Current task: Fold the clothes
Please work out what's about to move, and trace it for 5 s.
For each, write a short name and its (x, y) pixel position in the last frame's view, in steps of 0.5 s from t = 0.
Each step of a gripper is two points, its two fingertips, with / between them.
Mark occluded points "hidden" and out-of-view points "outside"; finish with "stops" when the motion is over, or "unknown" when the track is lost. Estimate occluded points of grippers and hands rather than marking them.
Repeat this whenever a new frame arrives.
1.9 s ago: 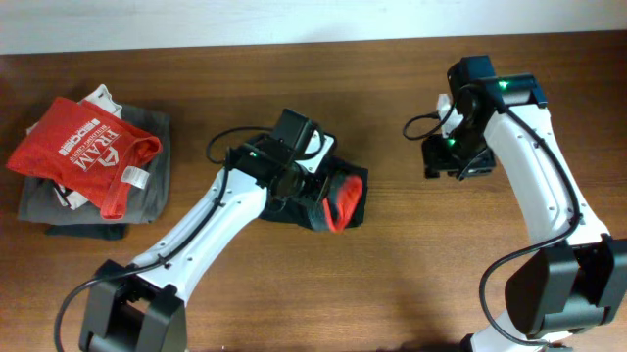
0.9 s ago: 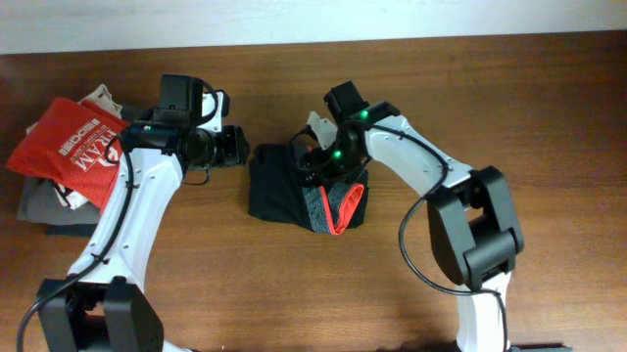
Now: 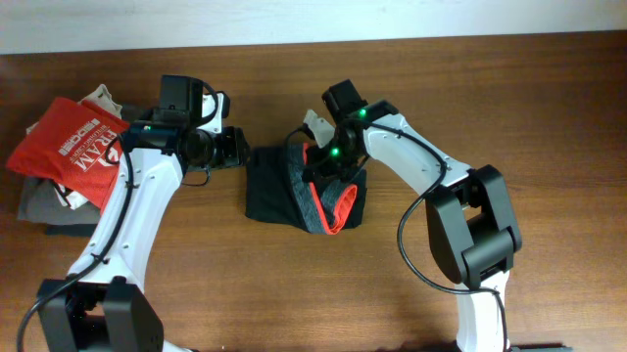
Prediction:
black shorts with grey and red waistband: (305, 188) (305, 187) (318, 188) (360, 189) (391, 183) (399, 180) (404, 180) stops
robot's left gripper: (225, 154)/(248, 150) (225, 154)/(248, 151) (225, 158)/(248, 154) (245, 163)/(268, 162) (289, 167)/(313, 171) (335, 163)/(358, 174) (344, 180)/(367, 191) (343, 186)/(365, 197) (315, 107)/(347, 120) (337, 127)/(363, 140) (354, 166)/(374, 176)
robot's right gripper: (305, 178)/(307, 178) (301, 173)/(306, 171) (355, 169)/(356, 169) (392, 187)/(392, 187) (428, 169)/(428, 169) (432, 163)/(434, 163) (435, 157)/(440, 156) (455, 152)/(461, 152) (440, 167)/(446, 167) (427, 183)/(432, 184) (438, 179)/(447, 181)

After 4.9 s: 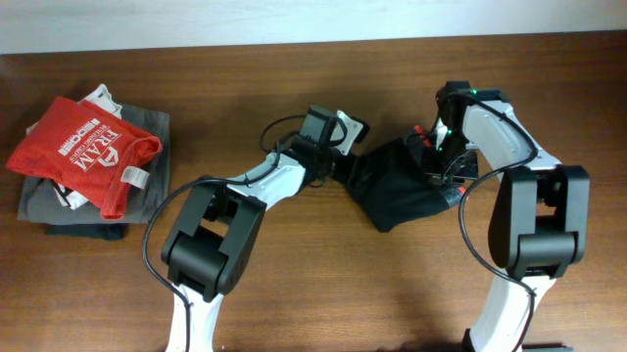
black shorts with grey and red waistband: (407, 181) (411, 177) (398, 178) (393, 178) (395, 179) (361, 169) (261, 138) (177, 111) (105, 87) (93, 94) (96, 110)
robot's left gripper: (353, 159)/(376, 171) (357, 212)/(370, 216) (337, 178)/(368, 193) (332, 133)/(364, 148) (360, 151)/(385, 168) (365, 166)/(366, 166) (273, 119)/(275, 119) (153, 91)/(155, 91) (72, 57)/(74, 57) (69, 67)/(71, 66) (63, 86)/(66, 86)
robot's right gripper: (436, 186)/(442, 187) (435, 158)/(449, 158) (409, 164)/(425, 161) (438, 138)/(476, 137) (439, 149)/(478, 148) (442, 153)/(481, 152) (445, 157)/(484, 156) stops

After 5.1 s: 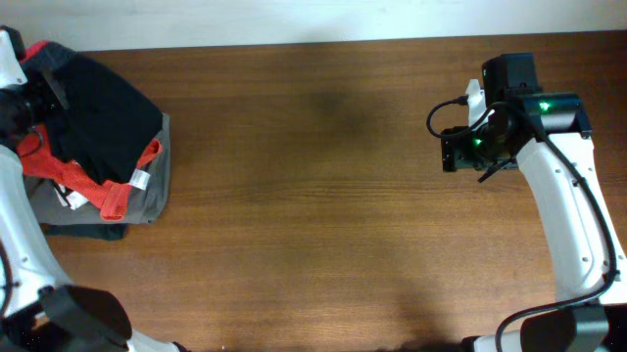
black shorts with grey and red waistband: (96, 113) (78, 138) (78, 143) (78, 143) (77, 147) (76, 150) (76, 150) (78, 155) stops
robot's left gripper: (60, 92)/(63, 91) (33, 127)/(35, 125) (6, 146)/(27, 129) outside/(28, 82) (48, 143)/(51, 140) (44, 140)/(54, 129) (91, 112)/(110, 99) (118, 172)/(131, 157) (110, 122)/(152, 114) (162, 156)/(210, 157) (147, 180)/(203, 188)
robot's right gripper: (445, 159)/(484, 157) (445, 160)/(484, 159) (445, 160)/(484, 159) (445, 160)/(484, 159) (445, 162)/(484, 161) (446, 165)/(485, 163) (446, 166)/(485, 164) (446, 166)/(485, 164) (447, 150)/(497, 152) (465, 163)/(513, 171) (479, 207)/(537, 210)

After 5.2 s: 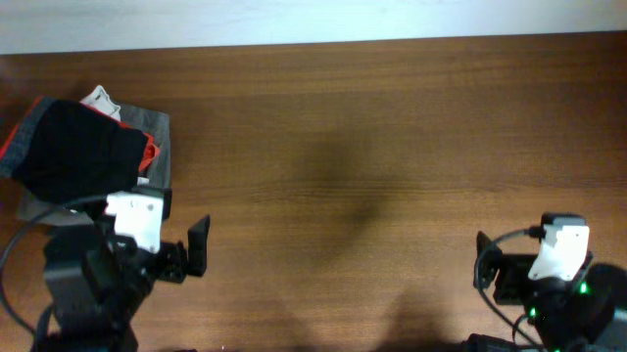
robot's left gripper: (146, 209)/(205, 219) (145, 222)/(205, 233) (145, 223)/(205, 233) (145, 223)/(205, 233) (145, 223)/(205, 233) (145, 223)/(205, 233) (145, 223)/(205, 233) (136, 227)/(196, 233) (148, 217)/(205, 221) (158, 222)/(212, 227) (158, 222)/(212, 227)
robot's right gripper: (481, 233)/(542, 235) (480, 242)/(542, 243) (458, 233)/(518, 222) (438, 214)/(494, 200) (428, 220)/(479, 205) stops

